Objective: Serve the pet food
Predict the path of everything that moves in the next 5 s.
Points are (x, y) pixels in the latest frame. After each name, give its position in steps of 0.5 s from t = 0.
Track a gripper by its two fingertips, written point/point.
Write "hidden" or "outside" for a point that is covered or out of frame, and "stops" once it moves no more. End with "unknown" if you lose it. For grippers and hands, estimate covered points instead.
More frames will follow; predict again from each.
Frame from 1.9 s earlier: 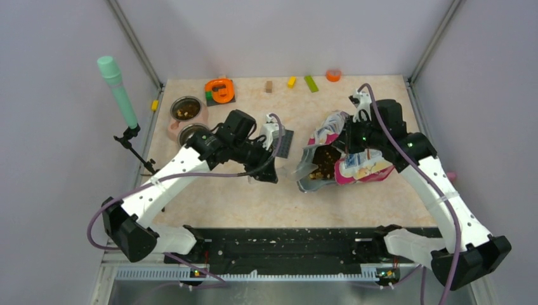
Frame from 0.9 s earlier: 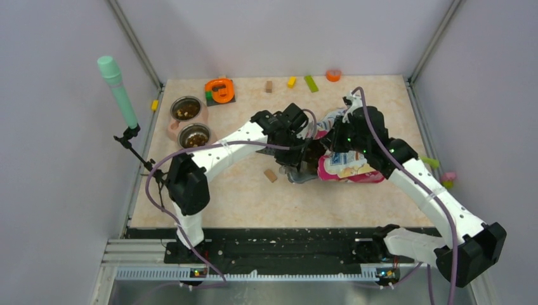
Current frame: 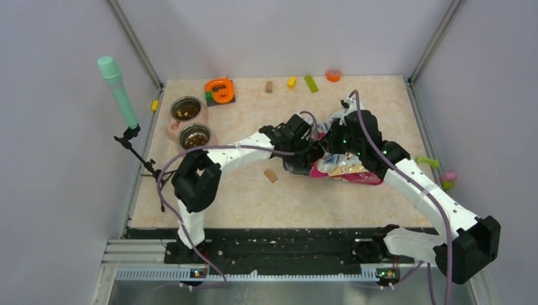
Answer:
clear plastic scoop: hidden (303, 157) (297, 159) (293, 159) (289, 158) (272, 154) (247, 145) (215, 138) (206, 140) stops
robot's left gripper: (299, 163)/(304, 165) (294, 166)/(299, 168) (281, 172)/(286, 175) (276, 173)/(281, 177) (278, 169)/(283, 173) (263, 167)/(268, 172) (241, 160)/(247, 161) (218, 155)/(224, 153) (212, 154)/(217, 150) (211, 151)/(215, 147) (210, 147)/(213, 142)
robot's right gripper: (320, 141)/(321, 141) (321, 140)/(322, 140) (323, 138)/(324, 138) (324, 136)/(324, 136) (323, 134)/(323, 135) (320, 132)/(320, 132) (315, 129)/(316, 129) stops

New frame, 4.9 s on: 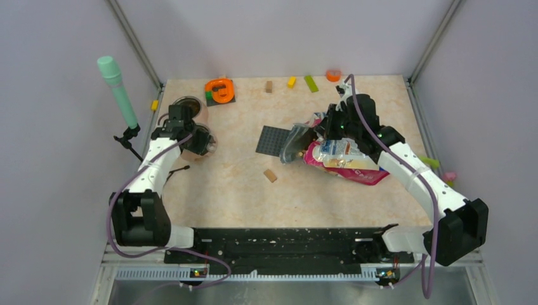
pink and blue cat food bag: (336, 152) (336, 152) (336, 152) (336, 152) (337, 152) (337, 152) (337, 152) (340, 153) (343, 155) (347, 150) (348, 141)
clear plastic scoop: (203, 141) (202, 141) (201, 140) (216, 138) (233, 140) (240, 148) stops
robot's left gripper: (211, 148)/(213, 142) (210, 144)/(212, 138) (209, 144)/(210, 138) (214, 147)/(216, 141) (234, 154)/(240, 152) (234, 153)/(240, 152) (228, 156)/(248, 151) (252, 130)/(272, 135) (288, 140)/(303, 153) (313, 139)/(313, 139) (309, 108)/(309, 108)
robot's right gripper: (316, 128)/(316, 128) (316, 128)/(316, 128) (316, 128)/(316, 128) (316, 128)/(316, 128) (316, 128)/(316, 128) (318, 129)/(319, 129) (319, 129)/(319, 129) (324, 134)/(324, 134) (331, 140)/(331, 140) (337, 140)/(341, 140) (342, 137)/(362, 134)

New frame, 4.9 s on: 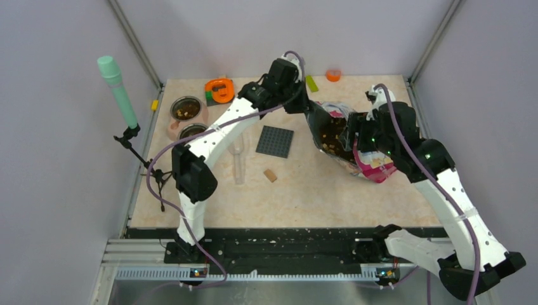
pink and blue cat food bag: (351, 142) (334, 139) (333, 138) (326, 131) (314, 125) (315, 135) (315, 137) (316, 139) (317, 140) (319, 136) (325, 124)
dark grey square baseplate: (275, 142) (274, 142) (274, 142) (273, 142) (266, 149) (255, 160) stops
robot's left gripper: (312, 110)/(312, 110) (300, 102)/(300, 102) (300, 102)/(300, 102) (300, 97)/(300, 97) (277, 84)/(277, 84) (262, 92)/(274, 98) (278, 84)/(284, 108) (292, 87)/(293, 110) (296, 102)/(296, 102) (297, 98)/(297, 98) (298, 87)/(298, 87)
robot's right gripper: (341, 137)/(361, 135) (331, 154)/(354, 137) (306, 172)/(324, 150) (326, 136)/(327, 136) (339, 118)/(339, 117) (352, 128)/(353, 128) (349, 131)/(350, 130) (348, 132)/(349, 131) (339, 124)/(357, 108) (336, 119)/(337, 118) (350, 103)/(350, 103)

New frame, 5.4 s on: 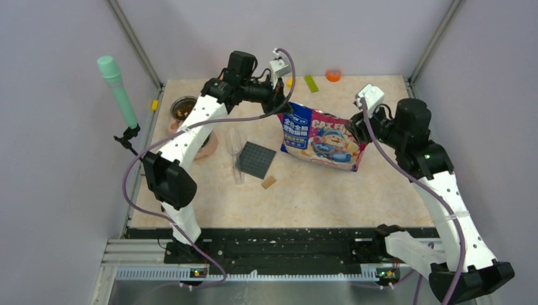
robot's left gripper: (293, 110)/(293, 110) (292, 109)/(292, 109) (301, 104)/(304, 123) (314, 116)/(314, 116) (312, 115)/(312, 115) (312, 115)/(312, 115) (305, 108)/(309, 122) (304, 113)/(304, 113) (304, 112)/(304, 112) (304, 111)/(304, 111) (299, 104)/(304, 115)
robot's right gripper: (346, 125)/(355, 116) (327, 123)/(331, 117) (329, 123)/(329, 122) (330, 127)/(331, 125) (322, 117)/(329, 109) (313, 120)/(324, 106) (316, 112)/(316, 112) (326, 114)/(327, 113) (333, 116)/(337, 112) (340, 118)/(351, 108) (349, 116)/(349, 116)

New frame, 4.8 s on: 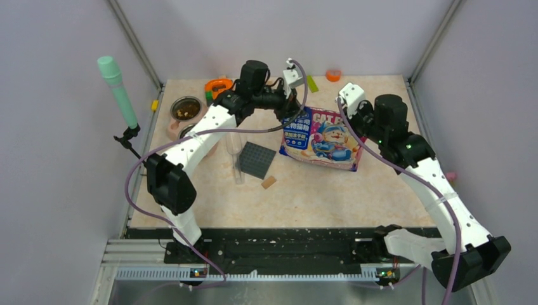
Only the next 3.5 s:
robot's left gripper: (304, 112)/(304, 112) (285, 102)/(291, 112) (289, 107)/(289, 107) (288, 105)/(288, 105) (287, 106)/(287, 106) (264, 90)/(275, 98) (240, 50)/(263, 59) (219, 77)/(242, 71)
robot's right gripper: (347, 116)/(347, 116) (350, 116)/(350, 116) (363, 118)/(364, 117) (364, 118)/(365, 117) (364, 119)/(365, 119) (373, 114)/(390, 105) (388, 64)/(415, 58) (410, 64)/(438, 73)

